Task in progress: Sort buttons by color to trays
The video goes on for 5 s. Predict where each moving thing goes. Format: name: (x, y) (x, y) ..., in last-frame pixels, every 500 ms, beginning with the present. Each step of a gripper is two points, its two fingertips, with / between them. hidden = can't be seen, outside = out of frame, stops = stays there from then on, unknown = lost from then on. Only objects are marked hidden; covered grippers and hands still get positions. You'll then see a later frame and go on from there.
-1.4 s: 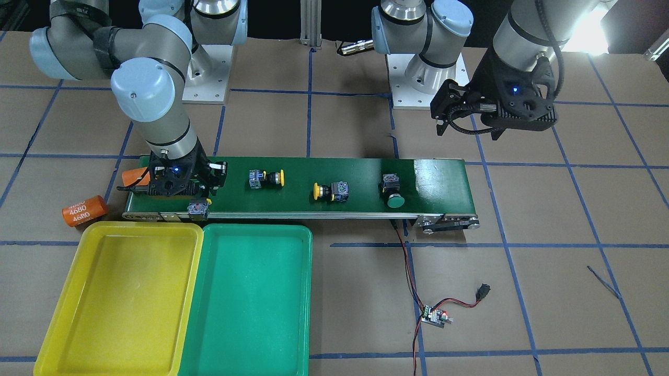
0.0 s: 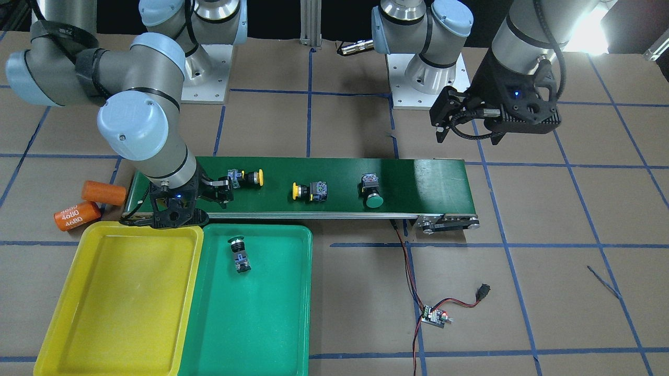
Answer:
yellow push button: (246, 179) (238, 178) (230, 178) (223, 178) (215, 178) (207, 178) (184, 211) (158, 252) (131, 294) (125, 299) (122, 300)
yellow push button: (309, 191) (302, 191) (295, 191) (287, 191) (279, 191) (271, 191) (263, 191) (255, 191) (247, 191) (240, 191) (233, 190)
green push button: (371, 190) (364, 190) (357, 190) (349, 190) (341, 190) (333, 190) (325, 190) (318, 190) (310, 190) (303, 190) (297, 190)
plain orange cylinder: (104, 193) (103, 186) (101, 180) stops
robot's right gripper: (224, 204)/(194, 207) (208, 174)/(179, 184) (188, 158)/(166, 176) (182, 162)/(170, 184) (193, 167)/(185, 188) (204, 169)/(198, 189) (200, 177)/(197, 188) (176, 219)/(171, 232) (128, 279)/(121, 295) (132, 256)/(122, 285) (170, 191)/(164, 216)

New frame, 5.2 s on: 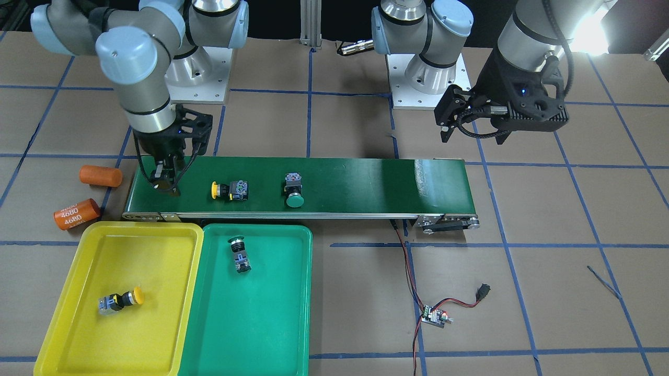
yellow push button: (230, 190) (223, 190) (216, 191) (208, 193) (189, 208) (159, 234) (134, 255) (132, 261) stops
green push button: (294, 190) (286, 190) (279, 190) (272, 190) (265, 190) (257, 189) (249, 189) (242, 189) (235, 189) (227, 189) (219, 189)
robot's right gripper: (184, 172)/(177, 195) (199, 159)/(192, 187) (201, 171)/(194, 202) (200, 185)/(194, 211) (196, 195)/(193, 208) (173, 221)/(168, 235) (122, 253)/(114, 269) (124, 244)/(110, 273) (140, 208)/(115, 244) (179, 191)/(148, 221) (200, 186)/(163, 208)

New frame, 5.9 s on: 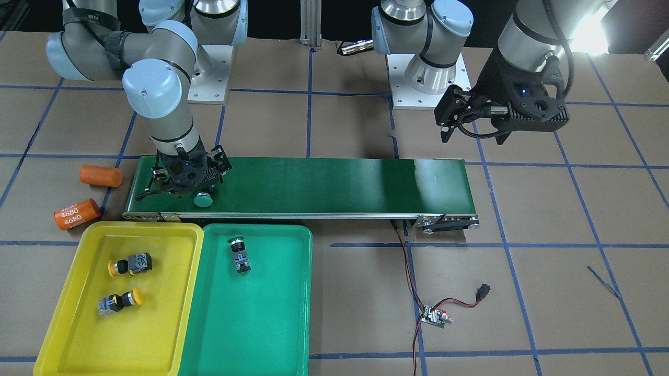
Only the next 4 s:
green push button: (204, 189) (198, 196) (199, 209) (213, 237) (214, 260) (214, 282) (214, 294) stops
robot's right gripper: (221, 180)/(183, 194) (210, 184)/(190, 190) (209, 203)/(189, 209) (234, 238)/(213, 247) (241, 240)/(206, 256) (236, 193)/(189, 214) (224, 117)/(170, 131) (222, 95)/(167, 103) (223, 103)/(170, 103)

